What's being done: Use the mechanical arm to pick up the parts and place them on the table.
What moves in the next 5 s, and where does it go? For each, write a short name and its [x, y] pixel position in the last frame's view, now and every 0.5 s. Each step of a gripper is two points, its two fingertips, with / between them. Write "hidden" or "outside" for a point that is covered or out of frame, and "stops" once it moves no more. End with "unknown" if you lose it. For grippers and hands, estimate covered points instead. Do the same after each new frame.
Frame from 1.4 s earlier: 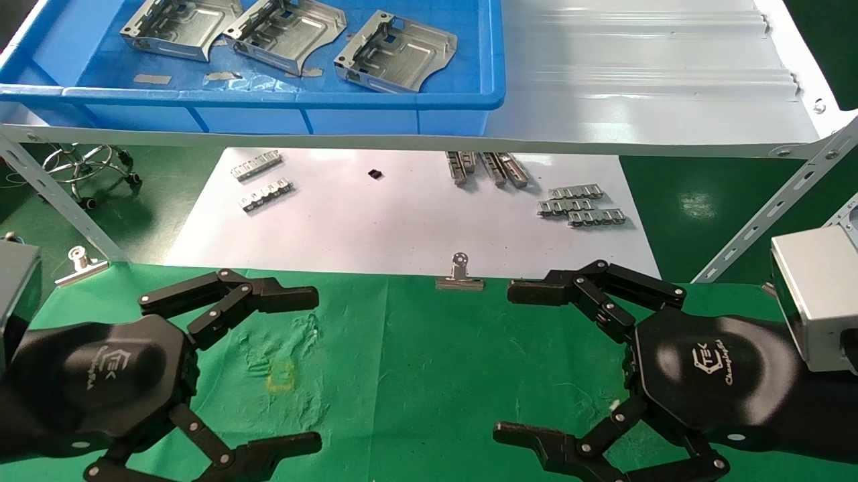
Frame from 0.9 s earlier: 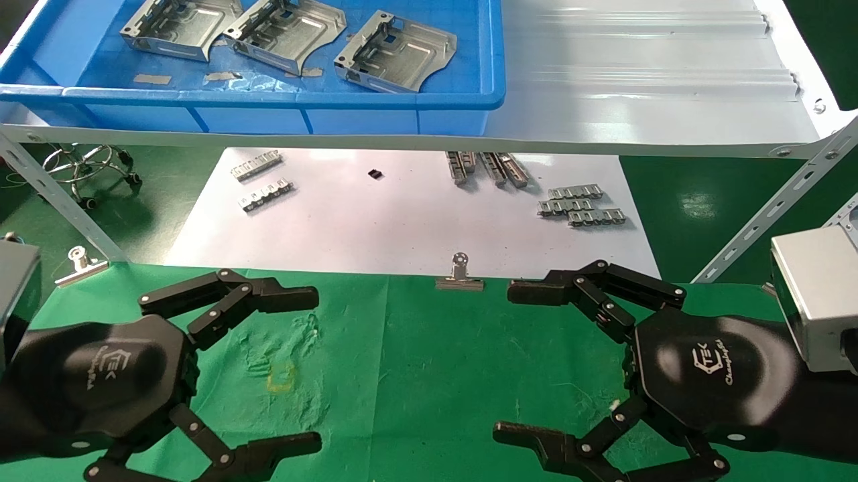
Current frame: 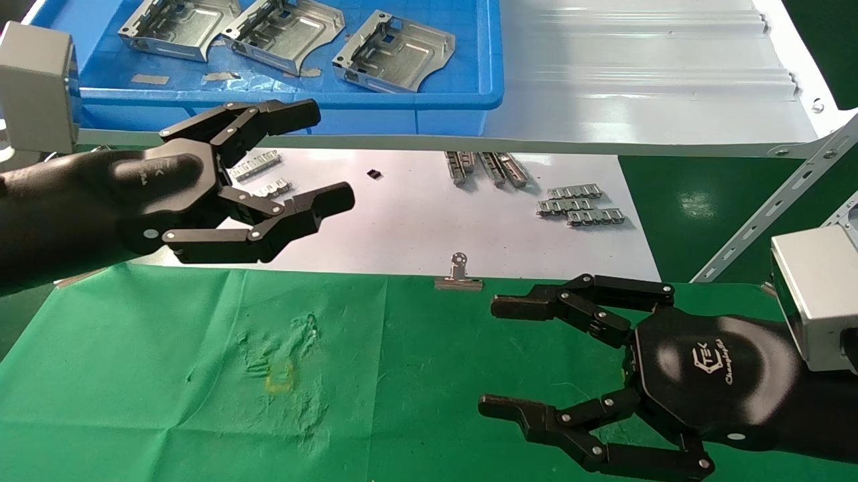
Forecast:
silver metal bracket: [395, 52] [395, 52] [395, 52] [397, 53] [398, 53] [399, 54] [393, 48] [351, 162] [310, 276] [273, 375] [261, 407]
robot's left gripper: [349, 211]/[321, 138] [388, 85]/[346, 33] [379, 48]/[337, 7] [387, 67]/[348, 25] [382, 69]/[348, 32] [376, 62]/[357, 41] [364, 27]/[356, 20] outside [302, 97]/[299, 84] [262, 338]/[263, 326] [259, 372]/[260, 362]
robot's right gripper: [449, 418]/[458, 316] [440, 387]/[445, 339] [439, 367]/[440, 356] stops

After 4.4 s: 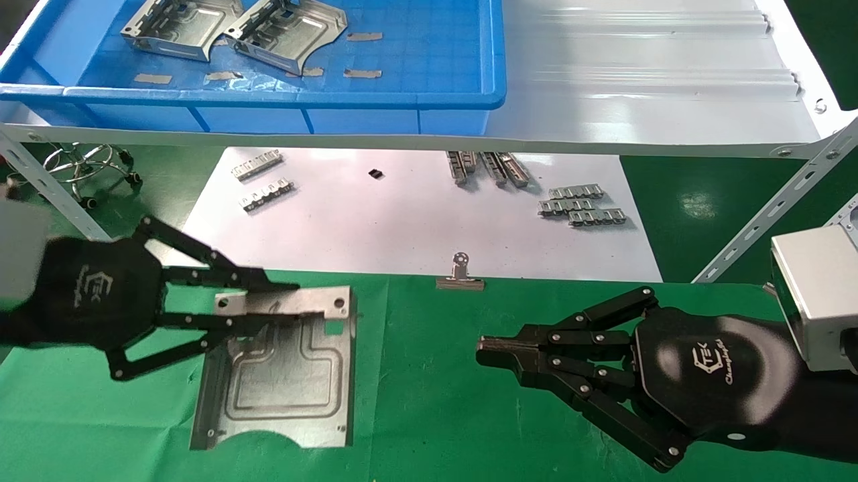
silver metal bracket: [276, 367] [259, 410] [269, 394] [280, 379] stops
robot's left gripper: [269, 306]/[270, 294] [256, 374]/[257, 365] [267, 363]/[268, 354] [267, 363]/[268, 349] [265, 413]/[268, 371] [281, 419]/[283, 347] [293, 424]/[293, 334] [296, 434]/[297, 330] [287, 455]/[293, 333] [286, 457]/[293, 334] unknown
robot's right gripper: [439, 365]/[440, 358] [439, 365]/[440, 358] [439, 365]/[440, 358] [439, 365]/[440, 358] [439, 366]/[440, 358] [439, 378]/[442, 346] [445, 409]/[453, 322] [456, 432]/[466, 307] stops

